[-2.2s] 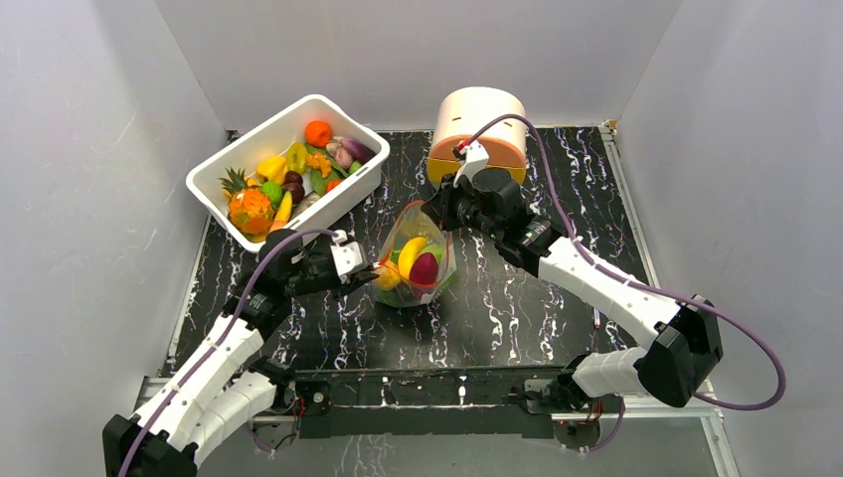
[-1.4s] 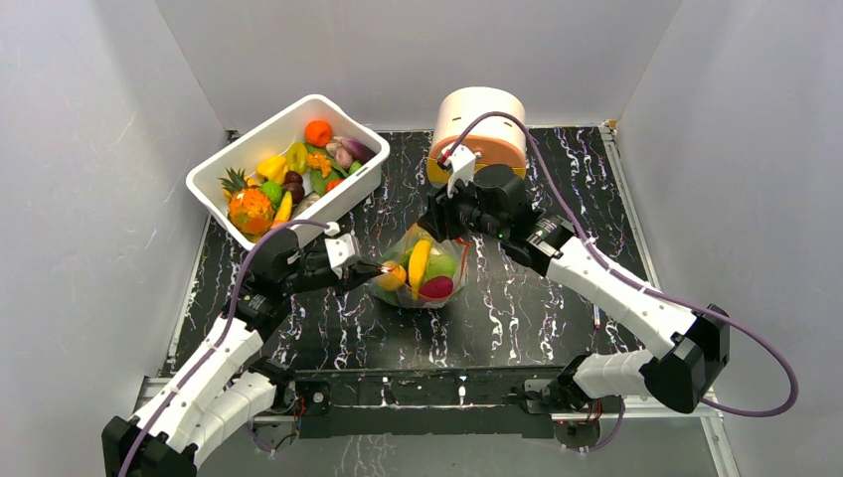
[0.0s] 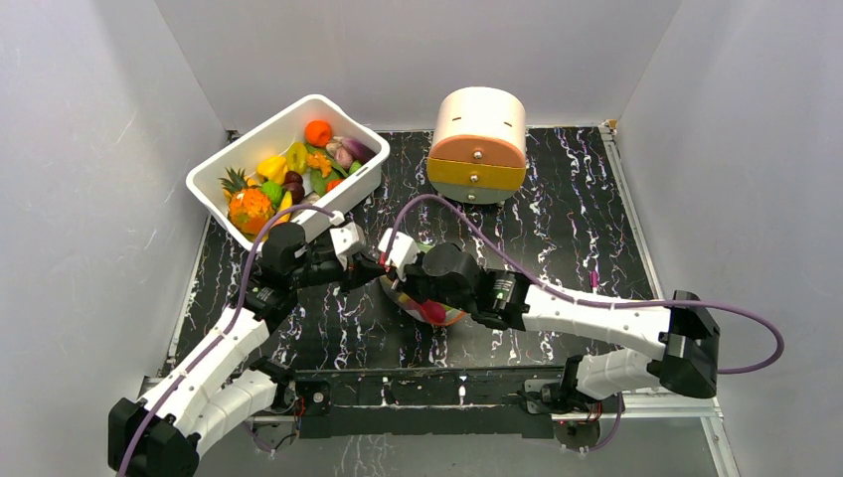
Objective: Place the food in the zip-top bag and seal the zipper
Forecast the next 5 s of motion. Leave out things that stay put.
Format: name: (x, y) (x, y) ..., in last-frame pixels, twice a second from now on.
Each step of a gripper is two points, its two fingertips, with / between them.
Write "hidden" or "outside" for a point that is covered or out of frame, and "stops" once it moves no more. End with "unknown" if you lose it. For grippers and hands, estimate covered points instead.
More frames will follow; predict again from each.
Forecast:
robot's left gripper: (391, 270)/(391, 270) (393, 278)/(394, 293) (395, 288)/(395, 288) (396, 286)/(396, 286) (396, 285)/(396, 285) (396, 287)/(396, 287) (396, 286)/(396, 286) (396, 279)/(396, 279) (396, 278)/(396, 278) (398, 277)/(398, 292) (399, 285)/(399, 285)
robot's right gripper: (392, 274)/(392, 273) (398, 277)/(398, 277) (396, 290)/(396, 290) (395, 294)/(396, 287) (394, 290)/(397, 276) (393, 285)/(395, 271) (390, 286)/(390, 283) (396, 279)/(396, 277) (412, 278)/(412, 277) (407, 283)/(407, 281) (404, 285)/(404, 283)

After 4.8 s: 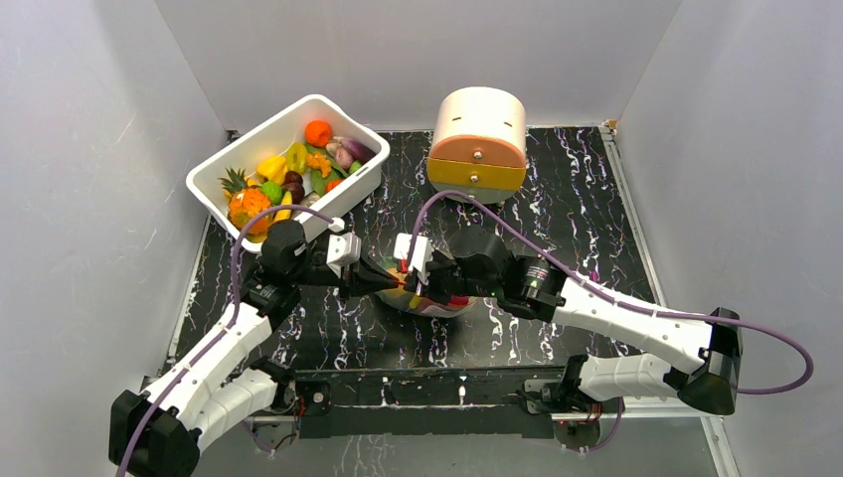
clear zip-top bag of toy food with red zipper: (424, 282) (421, 282) (417, 285) (415, 291) (410, 284) (408, 277) (406, 279) (401, 295) (401, 294) (405, 277) (404, 265)
robot's left gripper: (399, 285)/(399, 285) (395, 272)/(395, 272) (383, 251)/(383, 251) (374, 245)/(374, 245) (365, 240)/(365, 240) (352, 234)/(352, 234) (345, 234)/(345, 234) (350, 263)/(350, 263) (349, 234)/(370, 247) (332, 217)/(366, 235) (318, 221)/(356, 225)
robot's right gripper: (404, 285)/(404, 283) (404, 277)/(405, 276) (413, 267)/(414, 265) (432, 268)/(433, 267) (451, 270)/(452, 269) (475, 269)/(476, 268) (473, 269)/(474, 268) (465, 280)/(466, 278) (463, 242)/(464, 241) (452, 233)/(469, 222) (448, 231)/(486, 218)

